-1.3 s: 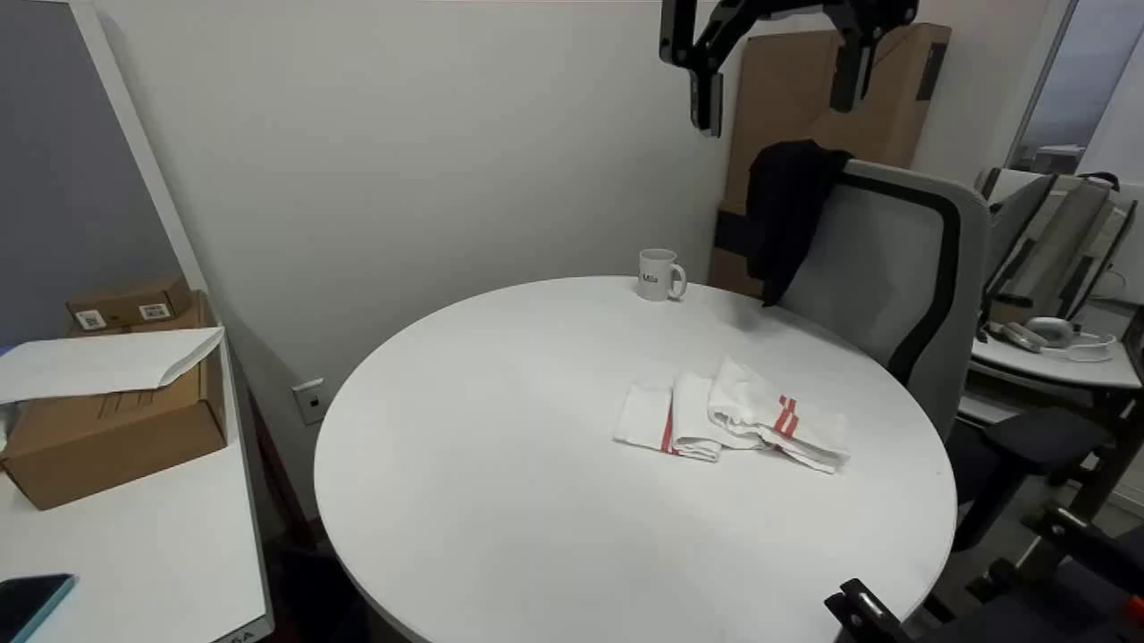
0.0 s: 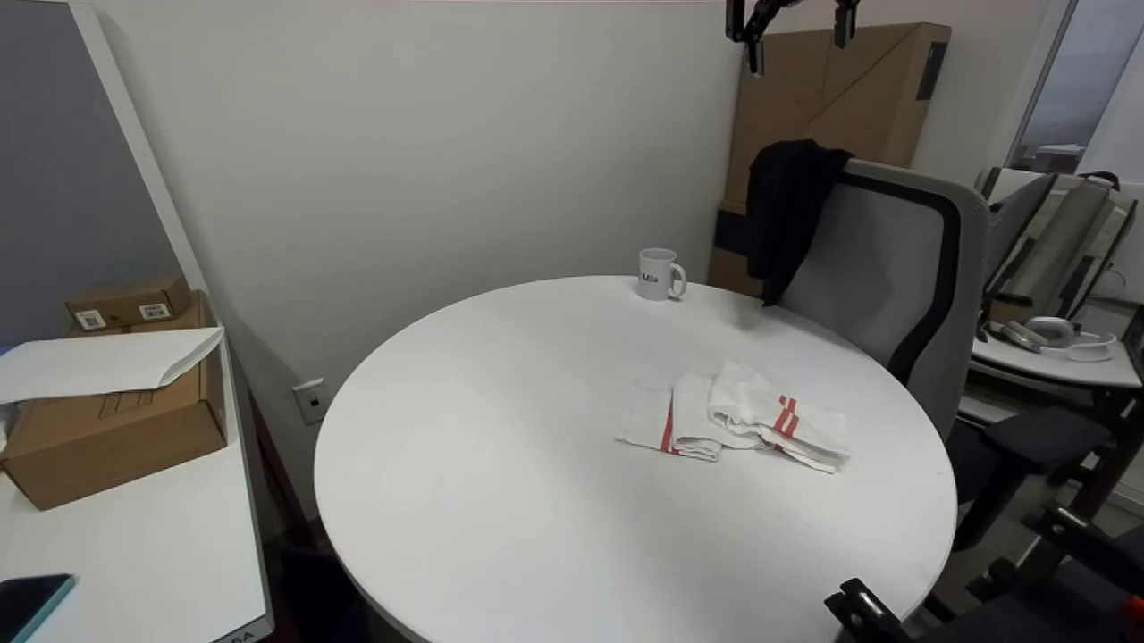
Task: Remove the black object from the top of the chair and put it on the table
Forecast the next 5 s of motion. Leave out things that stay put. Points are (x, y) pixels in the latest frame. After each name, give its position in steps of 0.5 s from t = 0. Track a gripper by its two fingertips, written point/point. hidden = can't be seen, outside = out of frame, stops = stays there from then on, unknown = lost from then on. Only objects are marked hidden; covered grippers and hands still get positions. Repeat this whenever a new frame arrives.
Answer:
black cloth: (790, 207) (790, 207) (790, 207) (790, 209) (788, 208) (787, 207) (788, 206) (780, 167) (761, 115) (708, 59) (648, 94)
gripper: (837, 47)/(761, 75) (849, 74)/(783, 96) (867, 108)/(806, 129) (857, 155)/(799, 172) (849, 144)/(792, 160) (833, 144)/(789, 156) (818, 149)/(803, 153) (806, 139)/(800, 141) (780, 24)/(773, 25) outside outside

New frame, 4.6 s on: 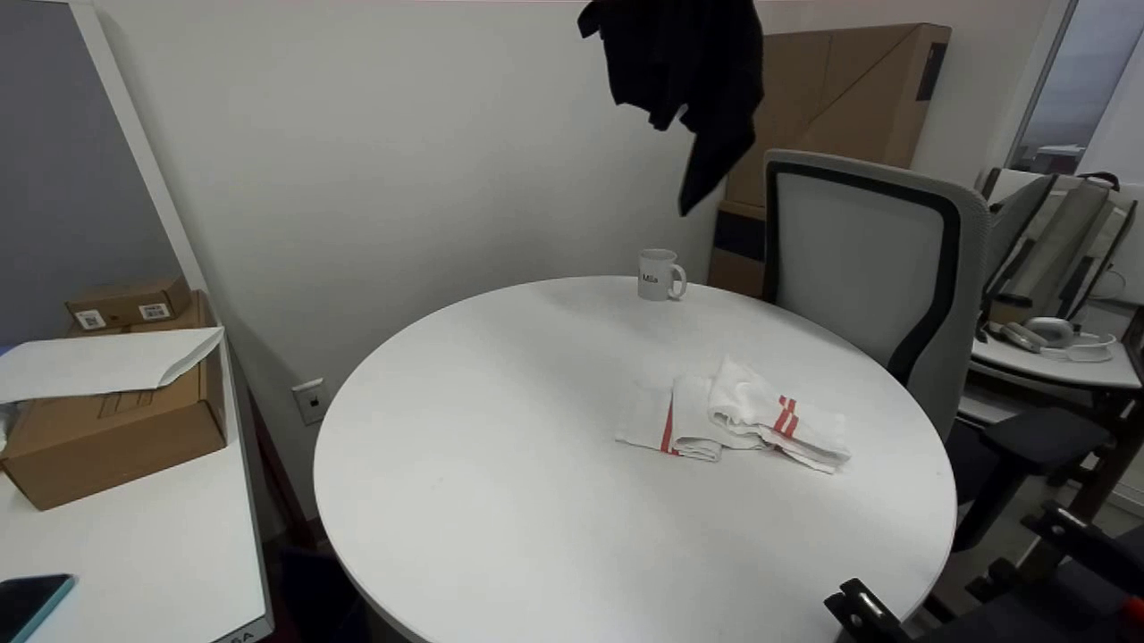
black cloth: (688, 61) (642, 105) (652, 177) (679, 222) (629, 241) (611, 282) (601, 311) (592, 326) stops
gripper: outside outside (671, 82)/(665, 82) (690, 133)/(684, 134) (639, 154)/(633, 155) (609, 206)/(603, 207) (590, 246)/(585, 247) (564, 267)/(559, 269) (587, 304)/(570, 316) (610, 279)/(568, 303) (668, 240)/(617, 260)

